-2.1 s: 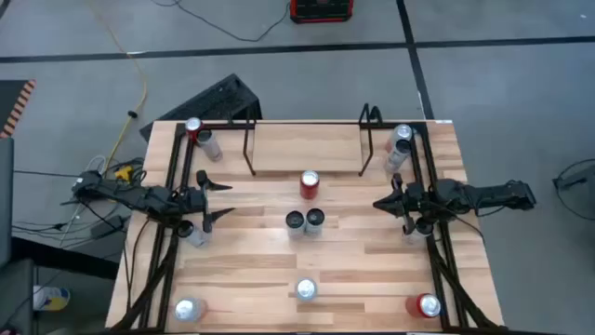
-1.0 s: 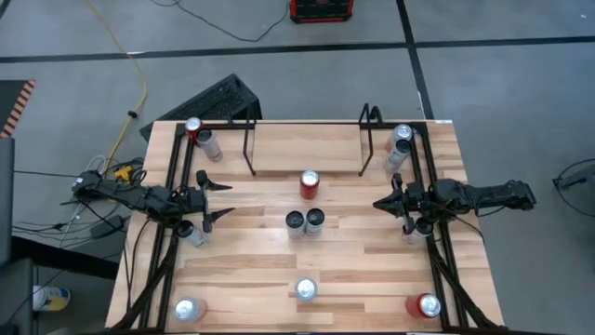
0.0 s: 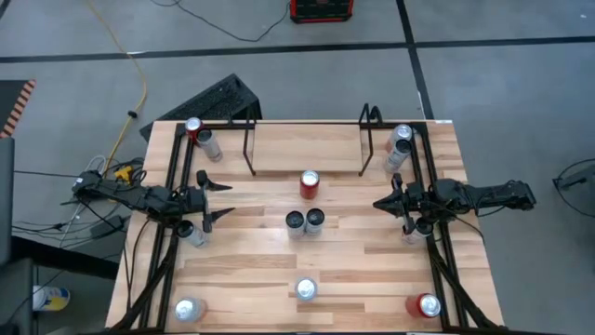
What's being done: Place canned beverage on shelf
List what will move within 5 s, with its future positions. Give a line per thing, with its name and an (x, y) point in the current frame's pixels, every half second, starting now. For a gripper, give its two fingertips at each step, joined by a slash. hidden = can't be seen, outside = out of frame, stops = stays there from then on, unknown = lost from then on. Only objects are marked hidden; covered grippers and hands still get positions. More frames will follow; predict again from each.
robot's left gripper: (232, 188)/(235, 207) (232, 187)/(234, 203) (228, 177)/(230, 193) (220, 168)/(224, 186) (228, 171)/(233, 189) (245, 176)/(249, 194) stops
robot's right gripper: (374, 205)/(373, 203) (374, 204)/(374, 202) (384, 190)/(383, 188) (373, 170)/(373, 168) (333, 180)/(334, 173) (317, 217)/(316, 198) (315, 226)/(313, 203) (313, 229)/(311, 206) stops

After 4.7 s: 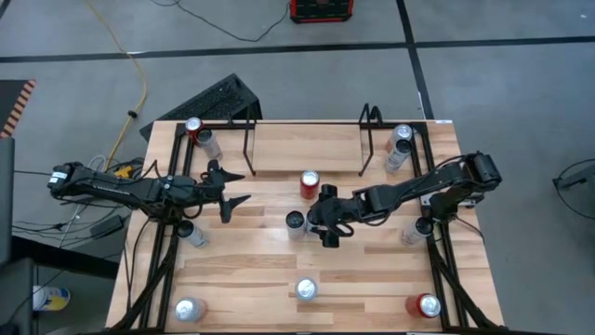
slim silver can with black top: (315, 222) (315, 222) (323, 199) (331, 175) (338, 152) (342, 132) (347, 118) (350, 118) stops
robot's right gripper: (310, 231)/(310, 209) (311, 230)/(311, 208) (313, 227)/(313, 209) (325, 208)/(323, 189) (333, 151)/(334, 134) (339, 118)/(343, 103) (343, 115)/(347, 102) (344, 116)/(348, 103) (346, 118)/(351, 104) (346, 116)/(351, 101) (347, 109)/(353, 92)

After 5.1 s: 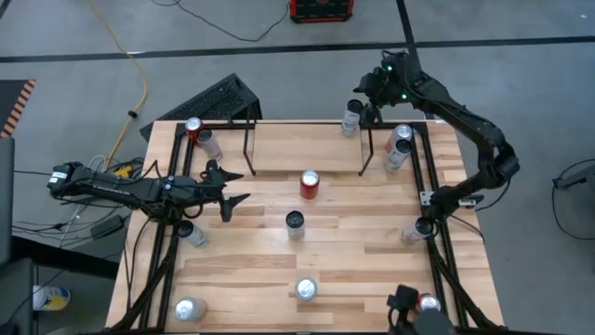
slim silver can with black top: (209, 145) (209, 145) (209, 145) (209, 145) (209, 145) (209, 145) (209, 145) (212, 147) (222, 187) (238, 220) (241, 232)
robot's left gripper: (245, 175)/(250, 192) (245, 176)/(250, 193) (245, 178)/(250, 196) (211, 140)/(225, 154) (198, 125)/(213, 134) (201, 127)/(215, 135) (201, 129)/(216, 137) (205, 136)/(216, 143) (217, 169)/(221, 180) (245, 208)/(237, 223) (252, 226)/(240, 240)
robot's right gripper: (346, 110)/(352, 92) (335, 141)/(337, 123) (325, 211)/(321, 188) (327, 230)/(322, 206) (329, 224)/(322, 200) (331, 223)/(325, 199) (333, 222)/(326, 198) (333, 222)/(326, 198) (331, 217)/(326, 193) stops

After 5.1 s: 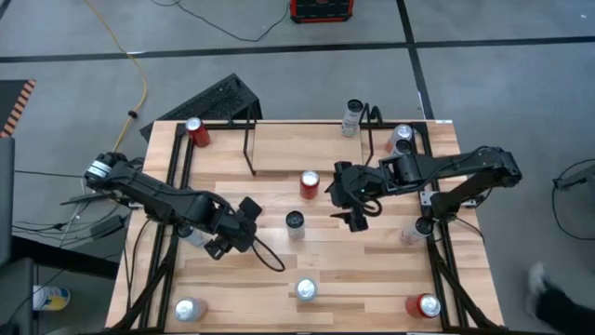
slim silver can with black top: (241, 234) (244, 233) (249, 237) (250, 239) (250, 239) (250, 239) (252, 234) (264, 206) (272, 173) (278, 146) (278, 146)
robot's left gripper: (253, 228)/(241, 241) (255, 227)/(243, 244) (252, 219)/(244, 240) (245, 210)/(255, 227) (247, 218)/(256, 235) (245, 223)/(255, 241) (247, 226)/(253, 239) (255, 184)/(260, 198) (272, 133)/(278, 145) (274, 130)/(280, 141) (275, 130)/(283, 147)
robot's right gripper: (331, 216)/(325, 193) (331, 216)/(325, 193) (331, 216)/(325, 193) (331, 216)/(326, 193) (332, 218)/(326, 195) (332, 220)/(326, 196) (333, 220)/(327, 196) (338, 215)/(333, 192) (346, 198)/(343, 174) (360, 179)/(360, 155) (362, 178)/(363, 154)

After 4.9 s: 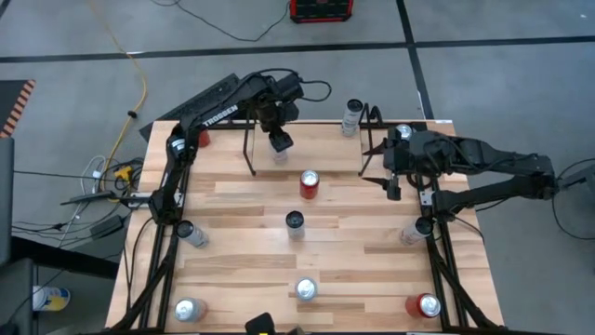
robot's left gripper: (275, 131)/(282, 146) (264, 118)/(274, 137) (218, 107)/(230, 130) (201, 133)/(210, 156) (201, 140)/(210, 157) (216, 150)/(227, 167) (219, 154)/(229, 170) stops
robot's right gripper: (362, 178)/(363, 155) (358, 177)/(359, 154) (320, 162)/(323, 139) (297, 141)/(302, 121) (275, 136)/(281, 118) (273, 138)/(279, 121) (272, 143)/(277, 125) stops

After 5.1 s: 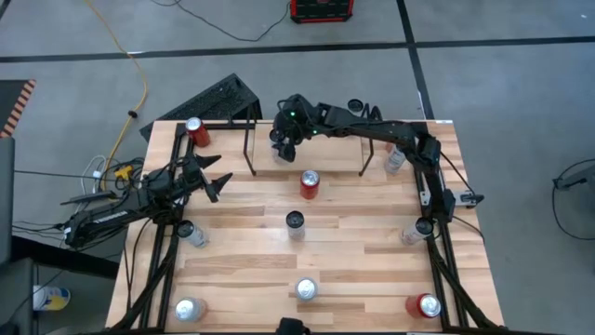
slim silver can with black top: (279, 146) (279, 146) (290, 135) (308, 122) (310, 121) (312, 120) (316, 116) (320, 112) (324, 108) (323, 111) (326, 115)
robot's right gripper: (272, 147)/(277, 130) (273, 147)/(277, 133) (288, 132)/(290, 117) (304, 122)/(305, 106) (307, 119)/(308, 104) (308, 119)/(309, 105) (310, 115)/(311, 101) (320, 105)/(323, 91) (318, 107)/(322, 94) (319, 109)/(323, 96) (320, 113)/(323, 101)

